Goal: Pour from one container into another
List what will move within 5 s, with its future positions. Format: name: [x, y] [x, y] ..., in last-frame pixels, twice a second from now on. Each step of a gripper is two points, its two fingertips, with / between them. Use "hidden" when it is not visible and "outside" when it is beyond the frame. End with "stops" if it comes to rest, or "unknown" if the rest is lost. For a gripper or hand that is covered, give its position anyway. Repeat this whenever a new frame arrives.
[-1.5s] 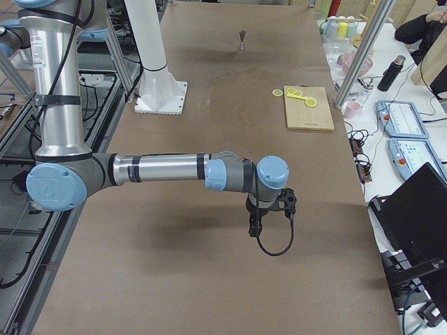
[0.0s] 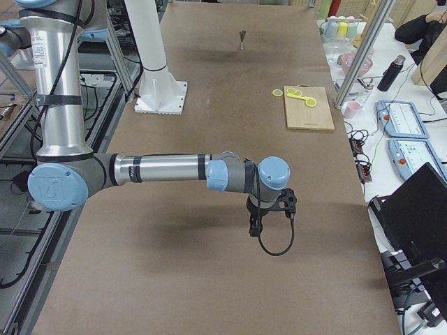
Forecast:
robot's right gripper: [252, 207]/[252, 231] [252, 206]/[253, 230] [253, 205]/[253, 229] [252, 205]/[253, 229] [252, 206]/[253, 230] [252, 206]/[253, 230] [255, 203]/[256, 227] [262, 198]/[267, 222] [265, 187]/[275, 208] [267, 185]/[282, 202] [260, 180]/[277, 192]

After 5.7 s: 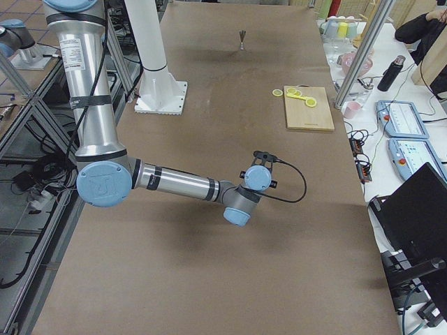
robot's left gripper: outside outside outside outside outside outside outside/[252, 1] outside/[247, 2] outside/[241, 5] [248, 2]/[237, 10] [240, 8]/[230, 15]
robot's right gripper: [249, 177]/[269, 183] [246, 180]/[266, 182] [245, 180]/[264, 182] [246, 178]/[266, 180] [250, 176]/[269, 176] [248, 173]/[267, 174] [248, 174]/[264, 175] [247, 174]/[263, 175] [247, 175]/[261, 175] [253, 175]/[263, 176] [263, 171]/[274, 172]

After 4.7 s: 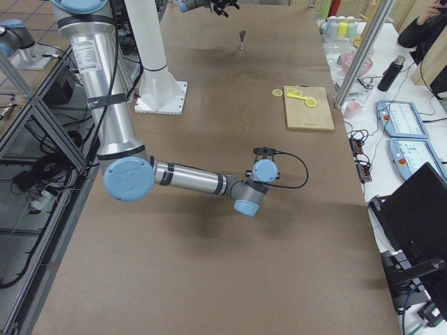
robot's left gripper: [245, 5]/[234, 13] [237, 8]/[228, 15] [234, 9]/[227, 17] [230, 12]/[224, 20] [225, 14]/[221, 23] [223, 14]/[220, 22] [221, 17]/[218, 22] [218, 23]/[218, 23] [216, 26]/[216, 26] [216, 30]/[216, 30] [223, 32]/[223, 32]
robot's right gripper: [257, 175]/[267, 176] [268, 165]/[278, 166] [269, 156]/[280, 156] [267, 145]/[278, 145] [266, 130]/[276, 131] [260, 118]/[270, 120] [256, 114]/[267, 116] [252, 111]/[262, 113] [249, 108]/[258, 110] [246, 102]/[256, 104] [245, 100]/[255, 102]

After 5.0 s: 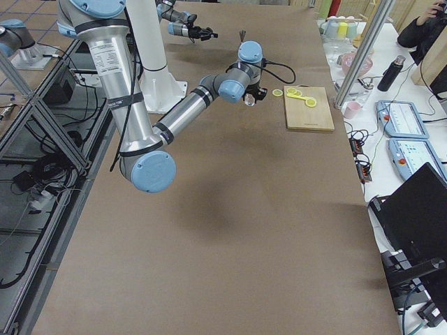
robot's left gripper: [224, 33]/[224, 33] [230, 36]/[230, 36] [234, 31]/[231, 37] [237, 30]/[234, 37] [242, 29]/[240, 37] [242, 32]/[242, 39] [245, 31]/[245, 38] [246, 31]/[247, 38] stops

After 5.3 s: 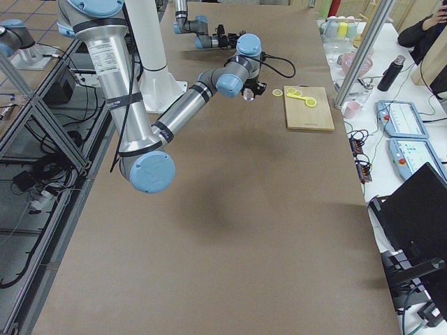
small clear glass cup: [248, 94] [248, 95] [247, 94] [248, 90] [248, 86] [248, 81] [249, 74] [254, 67] [259, 67] [264, 68] [274, 71]
steel jigger: [242, 40] [242, 39] [243, 38] hidden hidden hidden hidden [271, 57] [271, 65] [272, 72] [271, 75]
robot's left gripper: [249, 34]/[251, 39] [251, 36]/[252, 37] [253, 36]/[253, 37] [254, 42]/[255, 44] [256, 43]/[256, 46] [259, 47]/[260, 49] [269, 48]/[269, 51] [280, 53]/[280, 56] [282, 64]/[282, 67] [281, 71]/[281, 74] [280, 72]/[280, 75]
robot's right gripper: [244, 94]/[254, 97] [244, 95]/[253, 97] [243, 94]/[253, 97] [243, 91]/[253, 93] [243, 86]/[253, 89] [243, 85]/[253, 87] [244, 76]/[254, 78] [249, 69]/[259, 70] [252, 65]/[262, 66] [258, 69]/[268, 70] [269, 76]/[279, 77]

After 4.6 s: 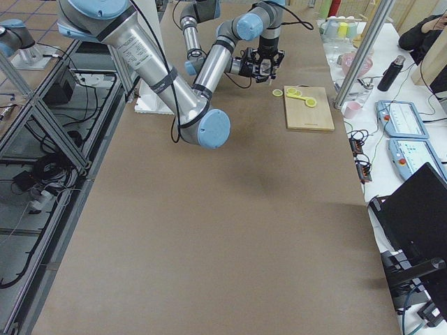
small clear glass cup: [265, 68] [276, 72] [280, 72] [283, 71] stops
robot's right gripper: [260, 71]/[270, 72] [271, 77]/[281, 78] [276, 75]/[286, 75] [277, 75]/[287, 76] [280, 74]/[290, 75] stops

